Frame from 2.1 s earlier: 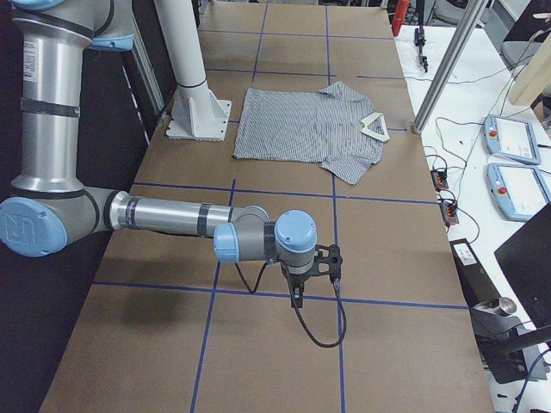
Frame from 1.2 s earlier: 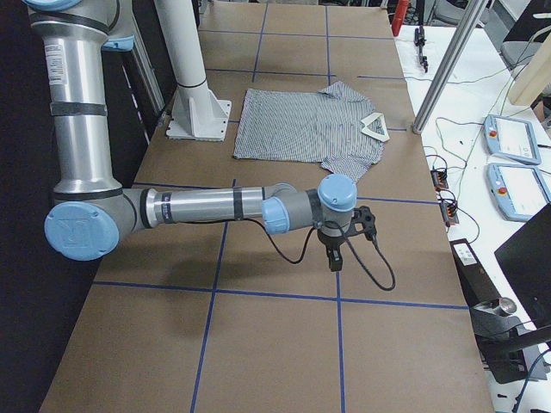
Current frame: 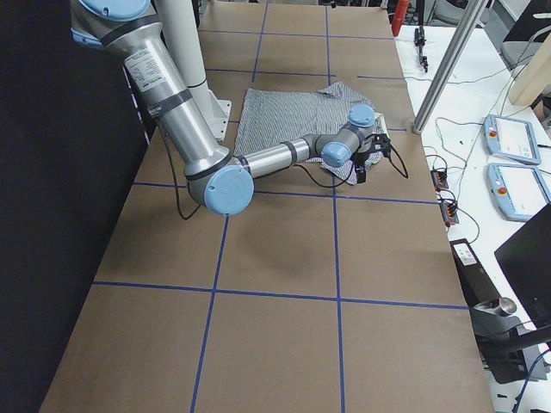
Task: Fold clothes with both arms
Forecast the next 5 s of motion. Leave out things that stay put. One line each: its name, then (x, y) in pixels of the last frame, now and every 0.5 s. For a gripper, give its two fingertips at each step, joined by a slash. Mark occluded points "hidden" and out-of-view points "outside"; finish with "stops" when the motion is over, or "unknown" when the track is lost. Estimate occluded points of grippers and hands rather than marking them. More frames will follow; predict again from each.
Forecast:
robot's left gripper: (340, 3)/(334, 10) (340, 3)/(334, 10) (340, 3)/(334, 10) (340, 3)/(334, 10) (340, 3)/(334, 10) (340, 2)/(334, 9) (340, 3)/(333, 10) (340, 3)/(334, 10) (345, 5)/(340, 12) (345, 35)/(345, 42) (342, 64)/(345, 72)
robot's right gripper: (355, 164)/(359, 182) (352, 166)/(355, 184) (350, 172)/(354, 189) (352, 176)/(354, 187) (354, 180)/(354, 180) (355, 161)/(355, 162) (351, 141)/(351, 142) (354, 136)/(355, 136) (353, 129)/(356, 138) (349, 116)/(352, 131) (347, 117)/(349, 133)

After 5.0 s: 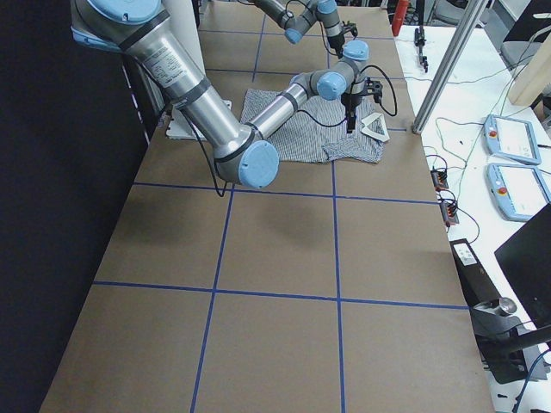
robot's left gripper: (342, 63)/(345, 71) (338, 75)/(341, 84) (338, 80)/(341, 89) (339, 83)/(341, 89) (342, 86)/(342, 87) (348, 85)/(349, 86) (353, 100)/(353, 101) (351, 108)/(351, 108) (350, 108)/(354, 113) (342, 96)/(347, 104) (338, 92)/(343, 99)

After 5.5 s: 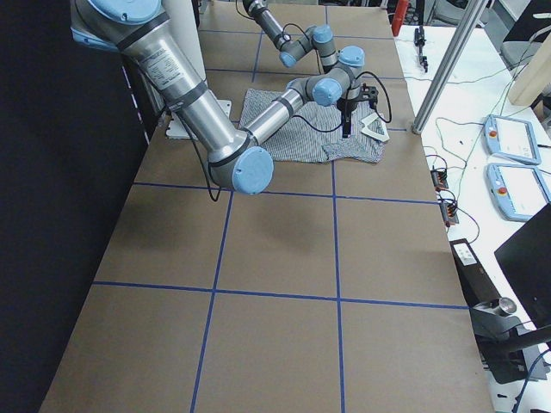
robot's left gripper: (336, 93)/(341, 101) (336, 95)/(340, 102) (333, 99)/(337, 106) (320, 104)/(323, 111) (308, 87)/(310, 94) (294, 70)/(295, 77) (290, 65)/(291, 72) stops
robot's right gripper: (343, 121)/(345, 137) (343, 120)/(345, 137) (343, 121)/(345, 137) (344, 122)/(345, 138) (330, 126)/(330, 144) (287, 134)/(283, 150) (253, 140)/(247, 155) (244, 148)/(238, 163) (240, 149)/(235, 164) (238, 154)/(236, 160) (238, 156)/(238, 156)

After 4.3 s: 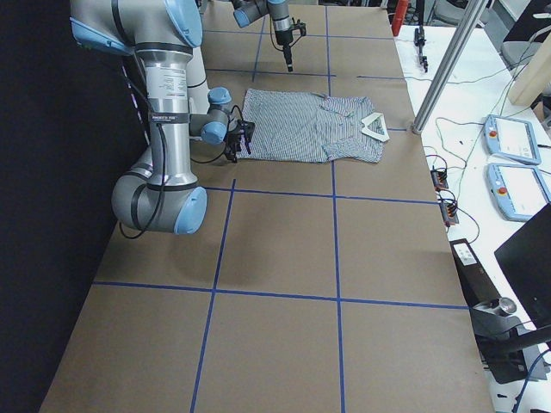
striped polo shirt: (310, 127) (310, 127) (311, 127) (311, 127) (311, 127) (311, 127) (311, 127) (311, 126) (310, 126) (296, 125) (283, 124)
robot's left gripper: (290, 66)/(291, 73) (289, 67)/(290, 73) (282, 73)/(284, 80) (256, 82)/(260, 91) (251, 85)/(255, 94) (250, 86)/(254, 96) (248, 87)/(251, 96) (249, 93)/(250, 94) (249, 91)/(249, 91) (238, 81)/(239, 81) (228, 75)/(228, 76)
robot's right gripper: (239, 150)/(235, 163) (238, 157)/(238, 157) (239, 153)/(238, 153) (239, 150)/(239, 151) (240, 149)/(240, 149) (240, 148)/(240, 148) (240, 148)/(240, 148) (240, 147)/(240, 148) (239, 147)/(239, 147) (224, 144)/(224, 144) (210, 132)/(210, 133)

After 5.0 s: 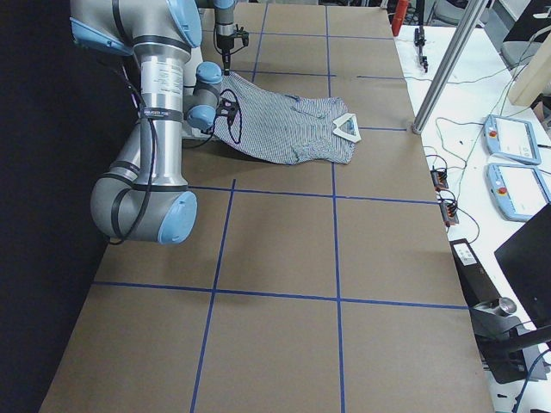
striped polo shirt: (282, 124) (293, 125) (303, 126) (312, 127) (316, 127) (320, 127) stops
robot's left gripper: (228, 75)/(228, 76) (247, 74)/(247, 74) (286, 76)/(286, 76) (313, 76)/(313, 77) (329, 81)/(329, 81) (339, 82)/(340, 83) (343, 84)/(343, 84) (341, 83)/(345, 87) (338, 79)/(346, 87) (335, 77)/(343, 85) (333, 79)/(341, 86)
robot's right gripper: (210, 133)/(210, 133) (244, 130)/(244, 130) (297, 130)/(297, 130) (333, 129)/(333, 129) (350, 143)/(350, 143) (356, 142)/(356, 143) (356, 142)/(356, 143) (354, 141)/(354, 144) (347, 134)/(347, 149) (316, 143)/(314, 161) (299, 150)/(298, 167)

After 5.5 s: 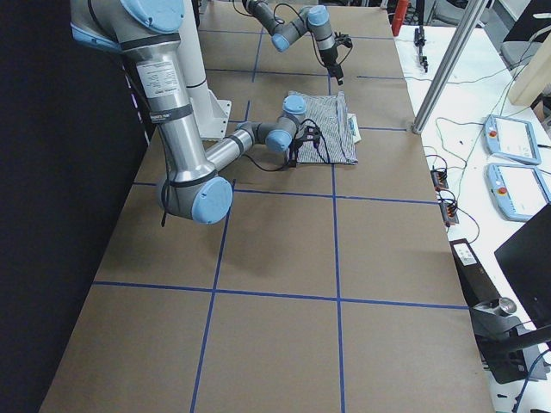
striped polo shirt: (321, 129) (312, 134) (304, 138) (294, 143) (283, 145) (271, 148) (268, 149) (268, 149) (275, 145) (289, 137) (302, 129)
robot's left gripper: (333, 78)/(340, 86) (333, 78)/(340, 86) (332, 79)/(340, 86) (330, 81)/(337, 88) (323, 85)/(329, 93) (288, 96)/(295, 105) (274, 103)/(282, 113) (276, 106)/(280, 111) (285, 104)/(285, 104) (307, 96)/(307, 96) (337, 99)/(338, 100)
robot's right gripper: (294, 155)/(294, 167) (292, 159)/(292, 161) (286, 161)/(286, 162) (238, 161)/(238, 162) (212, 152)/(211, 156) (243, 129)/(238, 146) (258, 123)/(253, 142) (259, 122)/(254, 141) (260, 121)/(254, 140) (264, 123)/(258, 141) (271, 121)/(265, 140)

